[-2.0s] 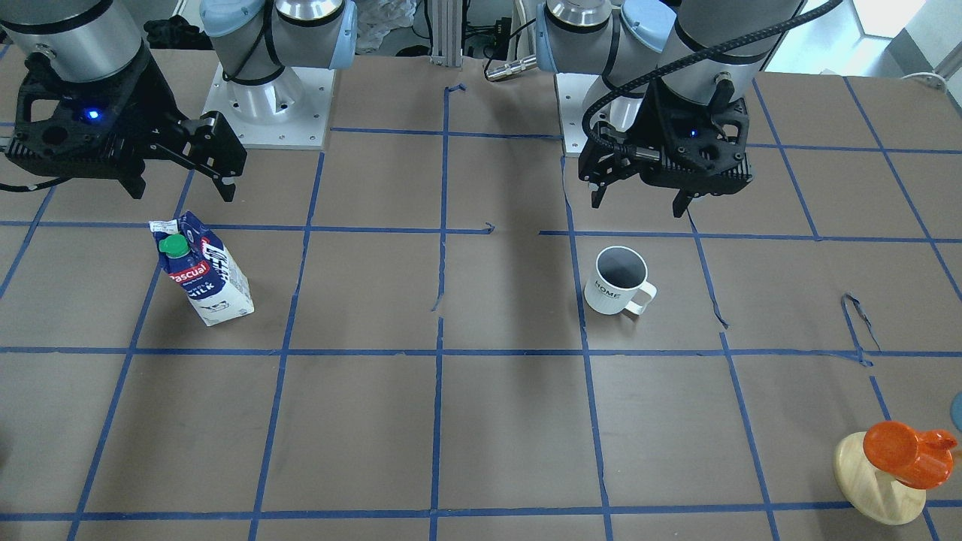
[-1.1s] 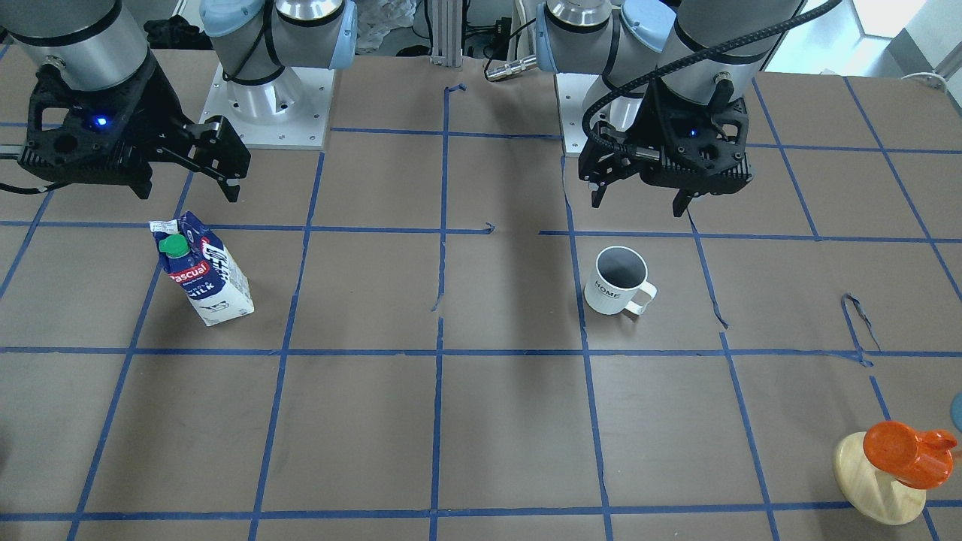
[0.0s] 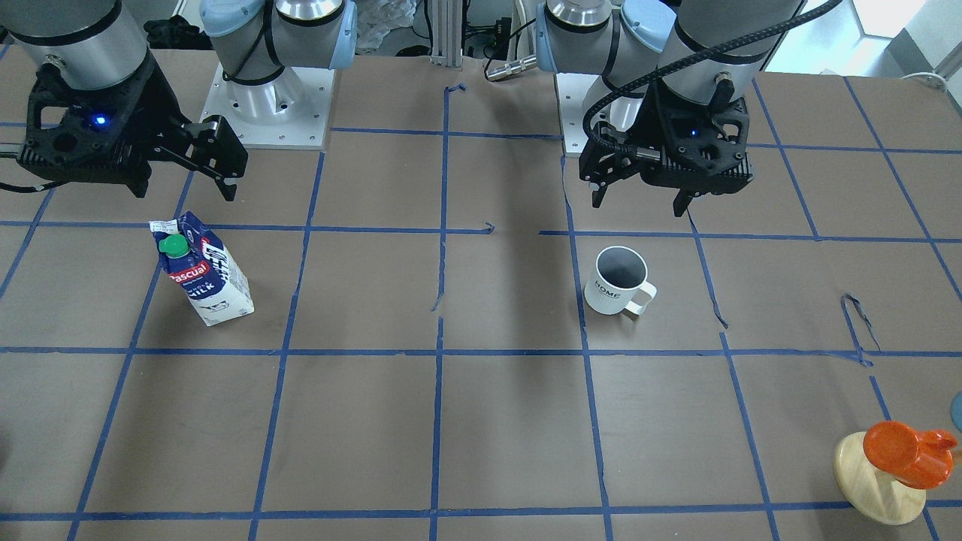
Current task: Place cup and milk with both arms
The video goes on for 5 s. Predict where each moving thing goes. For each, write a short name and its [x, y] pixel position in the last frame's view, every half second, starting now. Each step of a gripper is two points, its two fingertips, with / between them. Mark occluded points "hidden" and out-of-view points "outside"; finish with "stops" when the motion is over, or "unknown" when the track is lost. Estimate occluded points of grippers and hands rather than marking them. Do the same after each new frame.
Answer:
white mug: [619, 281] [619, 281] [619, 281] [619, 281] [619, 281] [620, 282] [621, 285] [627, 293] [636, 305] [636, 312] [586, 299]
robot's left gripper: [672, 211]/[598, 204] [671, 213]/[598, 205] [672, 220]/[601, 214] [664, 253]/[605, 256] [637, 257]/[589, 275] [626, 265]/[581, 283] [604, 277]/[600, 279] [612, 293]/[610, 294] [621, 304]/[619, 305] [625, 306]/[623, 307] [569, 295]/[567, 297]
robot's right gripper: [231, 197]/[150, 193] [226, 201]/[146, 196] [178, 206]/[94, 197] [126, 223]/[41, 221] [170, 235]/[97, 249] [210, 228]/[146, 251] [219, 231]/[159, 257] [218, 234]/[159, 259] [219, 237]/[167, 259] [209, 245]/[172, 259] [195, 254]/[163, 264]

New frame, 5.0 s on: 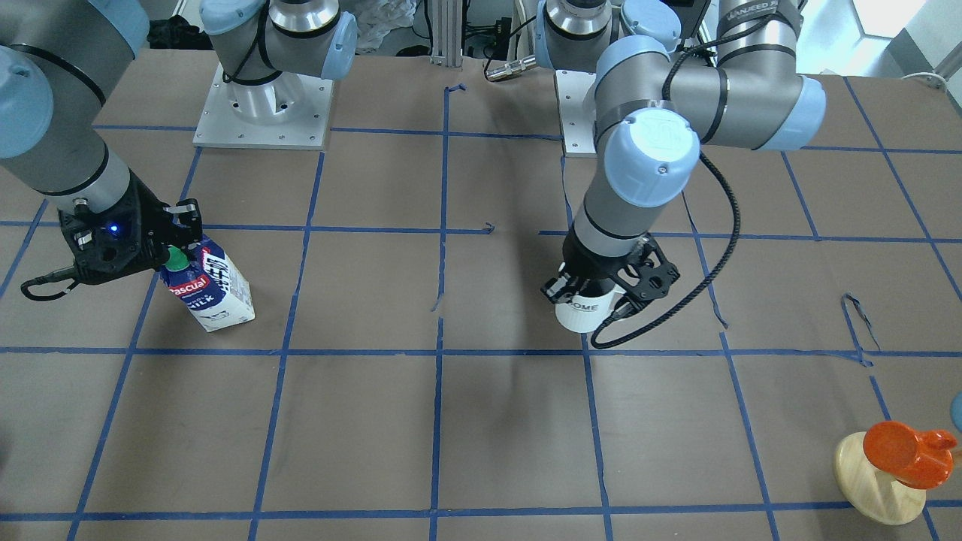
blue and white milk carton: [207, 281] [211, 281] [223, 285] [240, 291] [283, 305] [326, 319] [354, 322] [368, 318] [370, 325] [371, 333] [371, 334]
white mug: [586, 299] [510, 286] [471, 301] [443, 317] stops
robot's left gripper: [569, 295]/[567, 297] [488, 283]/[487, 285] [447, 316]/[446, 317] [427, 320]/[425, 323] [441, 308]/[417, 338] [513, 309]/[470, 347] [596, 271]/[537, 290] [652, 222]/[584, 228] [659, 210]/[590, 210] stops
robot's right gripper: [195, 254]/[163, 264] [195, 247]/[167, 255] [195, 250]/[166, 255] [227, 259]/[198, 261] [273, 281]/[244, 280] [320, 296]/[291, 294] [352, 290]/[323, 290] [367, 288]/[338, 289] [372, 294]/[343, 295] [387, 291]/[324, 295] [342, 278]/[271, 277]

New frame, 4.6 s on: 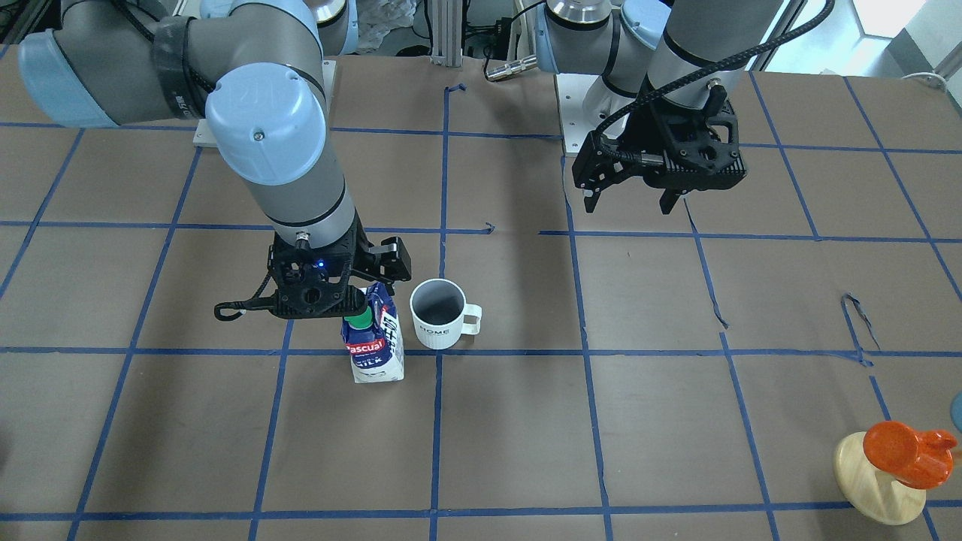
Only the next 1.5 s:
robot's right gripper: [386, 290]/[321, 293] [328, 277]/[255, 273] [259, 241]/[183, 231] [249, 224]/[172, 212]

